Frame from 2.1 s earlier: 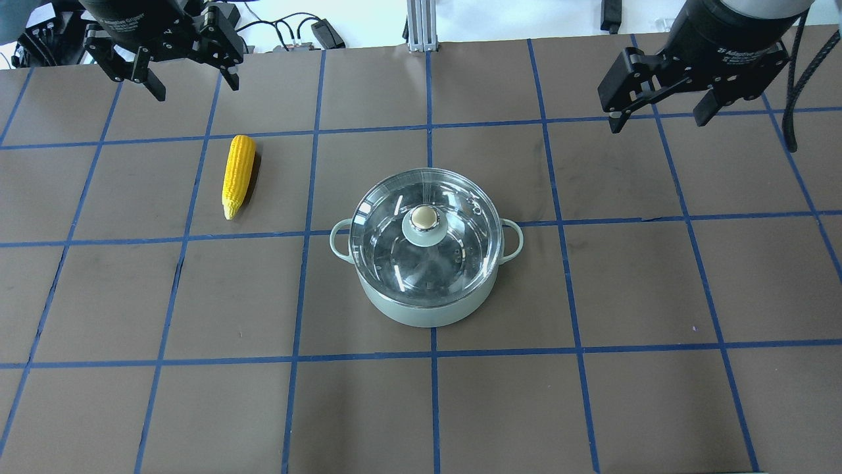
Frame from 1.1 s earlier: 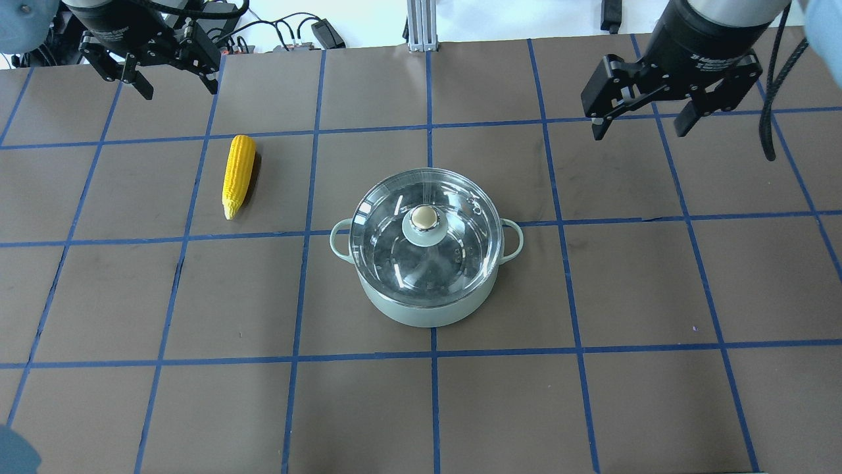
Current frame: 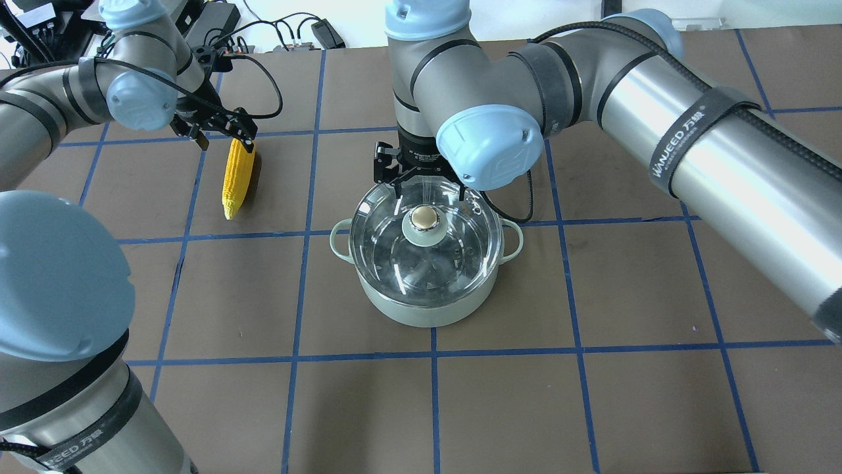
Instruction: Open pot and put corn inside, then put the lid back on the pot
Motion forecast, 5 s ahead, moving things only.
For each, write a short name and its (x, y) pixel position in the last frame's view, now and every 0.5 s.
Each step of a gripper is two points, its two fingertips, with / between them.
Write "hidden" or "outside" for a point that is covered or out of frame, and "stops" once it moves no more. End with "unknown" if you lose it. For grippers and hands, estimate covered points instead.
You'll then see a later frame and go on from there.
yellow corn cob: (238, 175) (238, 175) (234, 175) (217, 161) (224, 149) (270, 144) (327, 160) (379, 188) (413, 210) (421, 219) (430, 241)
glass pot lid with knob: (425, 237) (425, 237) (425, 237) (425, 237) (438, 230) (474, 211) (559, 191) (639, 179) (660, 177) stops
robot's left gripper: (208, 147)/(250, 149) (220, 168)/(260, 170) (228, 169)/(248, 170) (208, 155)/(229, 154) (208, 136)/(227, 133) (254, 128)/(275, 124) (320, 144)/(341, 142) (372, 169)/(393, 169) (407, 195)/(427, 195) (411, 205)/(430, 205) (388, 194)/(443, 195)
robot's right gripper: (400, 198)/(458, 201) (399, 212)/(452, 215) (402, 219)/(448, 224) (404, 224)/(441, 228) (407, 222)/(437, 225) (429, 202)/(462, 204) (555, 163)/(592, 165) (640, 156)/(680, 156) (645, 159)/(685, 159) stops

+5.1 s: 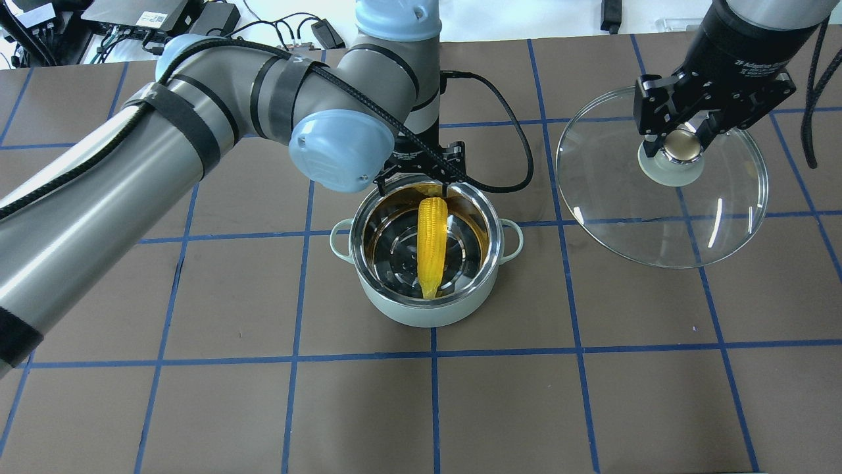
glass pot lid with knob: (662, 178) (545, 188) (441, 210) (426, 224) (422, 228) stops
robot's left gripper: (384, 191)/(441, 191) (252, 148)/(309, 147) (161, 116)/(221, 107) (137, 95)/(202, 83) (128, 103)/(196, 91) (120, 102)/(191, 89) (124, 105)/(195, 91) (152, 111)/(223, 100) (171, 121)/(240, 113) (174, 124)/(243, 117) (177, 124)/(245, 117)
robot's right gripper: (646, 159)/(687, 158) (584, 162)/(621, 160) (427, 189)/(458, 189) (406, 206)/(436, 206) (400, 212)/(430, 212) (405, 213)/(435, 212) (406, 215)/(435, 214) stops

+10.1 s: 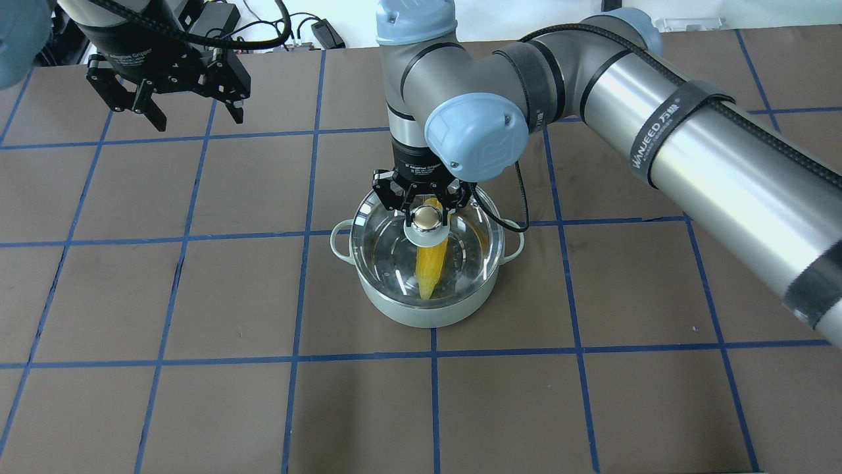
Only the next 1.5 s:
robot's right gripper: (407, 228)/(440, 228) (415, 191)/(473, 194) (520, 118)/(589, 128) (580, 149)/(655, 154)

